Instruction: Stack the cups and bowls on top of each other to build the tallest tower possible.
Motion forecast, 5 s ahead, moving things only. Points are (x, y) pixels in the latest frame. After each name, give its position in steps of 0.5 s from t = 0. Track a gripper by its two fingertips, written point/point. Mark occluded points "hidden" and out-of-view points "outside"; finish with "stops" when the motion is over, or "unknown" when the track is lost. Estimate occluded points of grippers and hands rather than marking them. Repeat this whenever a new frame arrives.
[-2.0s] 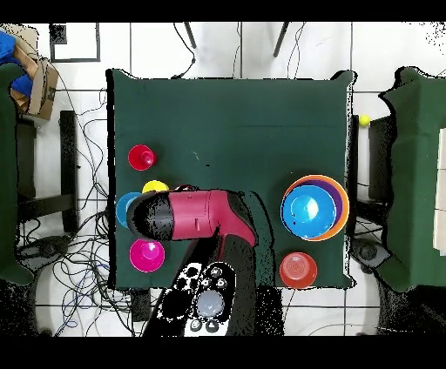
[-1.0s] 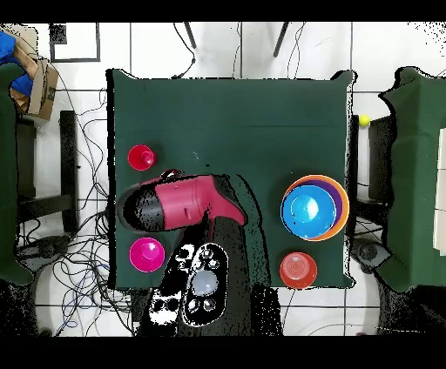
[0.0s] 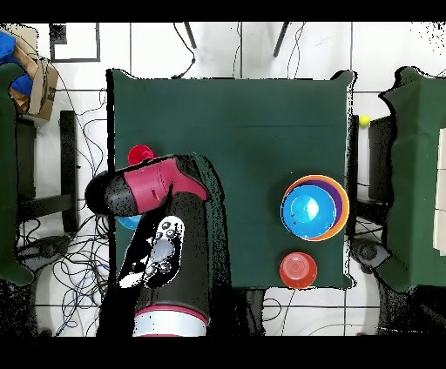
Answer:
gripper: (169, 165)/(182, 171) (174, 163)/(187, 170) (175, 157)/(188, 163) (176, 155)/(189, 162) (172, 155)/(185, 161) (162, 162)/(175, 166) (164, 167)/(177, 171) (170, 164)/(183, 169) (172, 163)/(184, 168) (163, 162)/(176, 167) (151, 166)/(164, 171)

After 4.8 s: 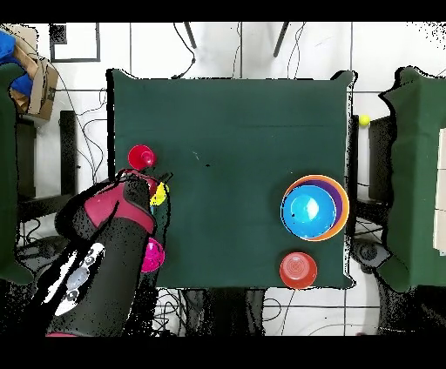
gripper: (151, 166)/(164, 171) (152, 172)/(165, 177) (160, 173)/(174, 178) (166, 179)/(179, 184) (167, 182)/(180, 187) (167, 181)/(180, 186) (164, 174)/(177, 179) (165, 171)/(178, 176) (167, 171)/(180, 176) (171, 169)/(183, 174) (165, 168)/(177, 173)

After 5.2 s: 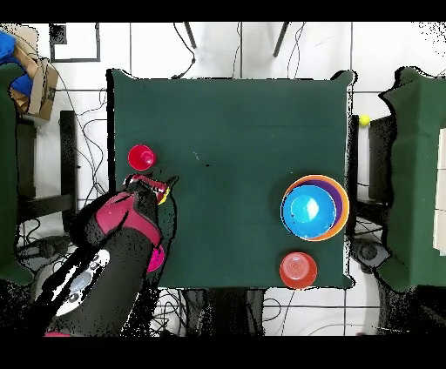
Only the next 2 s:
gripper: (158, 169)/(171, 174) (149, 167)/(163, 173) (148, 168)/(162, 174) (152, 169)/(165, 175) (166, 173)/(179, 180)

